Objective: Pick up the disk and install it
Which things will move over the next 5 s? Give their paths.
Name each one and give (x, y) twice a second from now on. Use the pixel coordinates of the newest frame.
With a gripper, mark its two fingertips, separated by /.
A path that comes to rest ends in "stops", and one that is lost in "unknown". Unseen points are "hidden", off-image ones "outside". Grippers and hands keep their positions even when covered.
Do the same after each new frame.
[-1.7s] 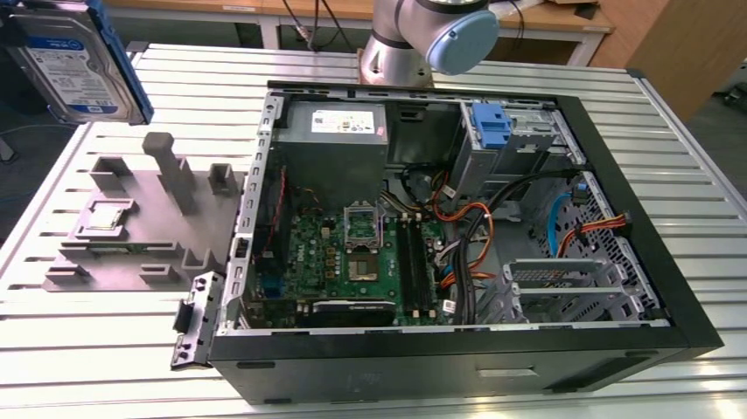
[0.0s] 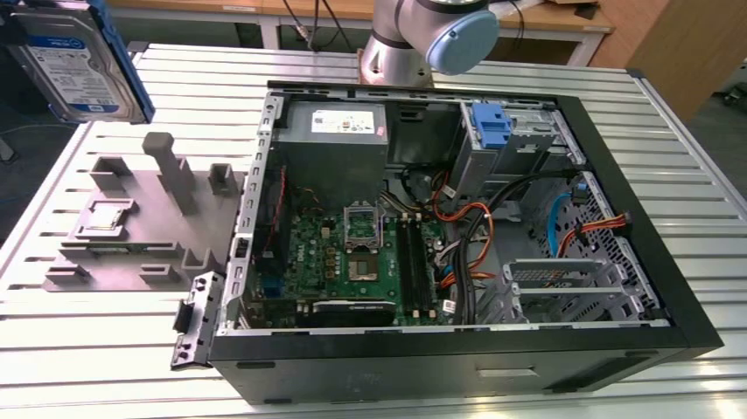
gripper: (30, 29)/(17, 44) (29, 29)/(16, 43) (29, 28)/(16, 43) (28, 27)/(15, 42) (27, 25)/(14, 40) (26, 24)/(13, 39) (26, 23)/(12, 38) (24, 20)/(10, 35) (23, 19)/(9, 33) stops

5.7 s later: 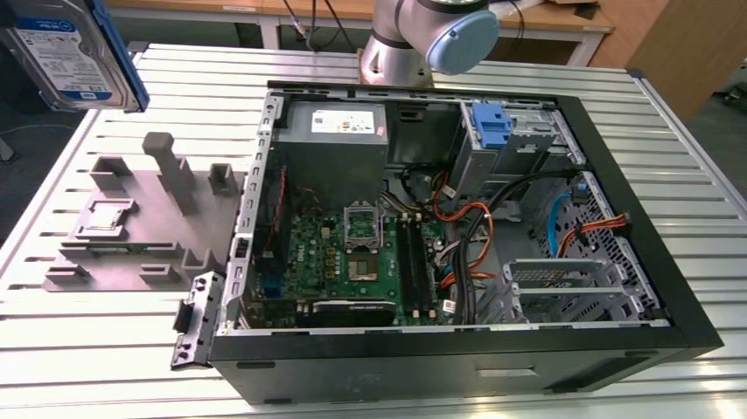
hard disk in blue caddy: (71, 48) (70, 45) (67, 43) (67, 41) (65, 38) (64, 36) (62, 34) stops
gripper: (18, 11)/(4, 26) (16, 7)/(2, 22) (14, 4)/outside (12, 2)/outside outside outside outside outside outside stops

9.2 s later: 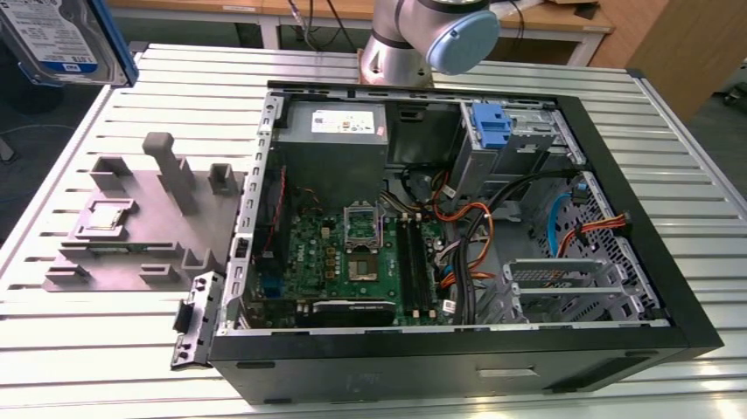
hard disk in blue caddy: (55, 21) (51, 14) (54, 11) (65, 13) (76, 14) (88, 16) (100, 18) (116, 18) (120, 23) (123, 27) (138, 30)

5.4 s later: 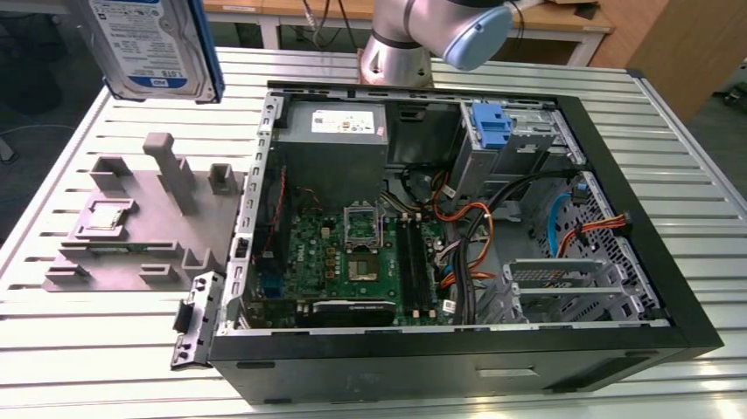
hard disk in blue caddy: (149, 33) (157, 39) (180, 40) (202, 41) (222, 42) (238, 43) (252, 47) (261, 55) (283, 61) (296, 63) (300, 64)
gripper: outside outside/(83, 2) outside/(113, 5) outside/(141, 6) outside/(163, 8) outside/(183, 9) outside/(198, 14) (213, 7)/(206, 24) (241, 16)/(236, 34) (257, 20)/(252, 38) (257, 20)/(253, 38)

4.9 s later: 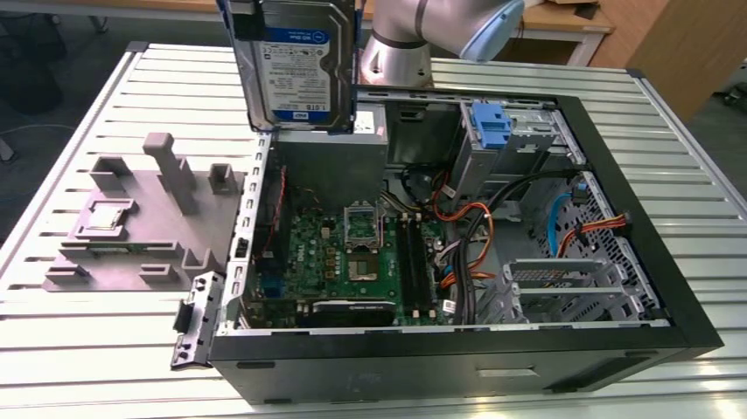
hard disk in blue caddy: (300, 64) (302, 64) (315, 64) (336, 65) (357, 66) (365, 71) (370, 76) (382, 80) (404, 81) (415, 81) (421, 81)
gripper: (257, 20)/(253, 38) (259, 21)/(254, 38) (273, 22)/(269, 39) (298, 24)/(295, 41) (321, 26)/(319, 43) (326, 30)/(324, 47) (327, 38)/(326, 56) (343, 42)/(343, 60) (367, 45)/(368, 63) (383, 46)/(384, 64) (384, 43)/(386, 61)

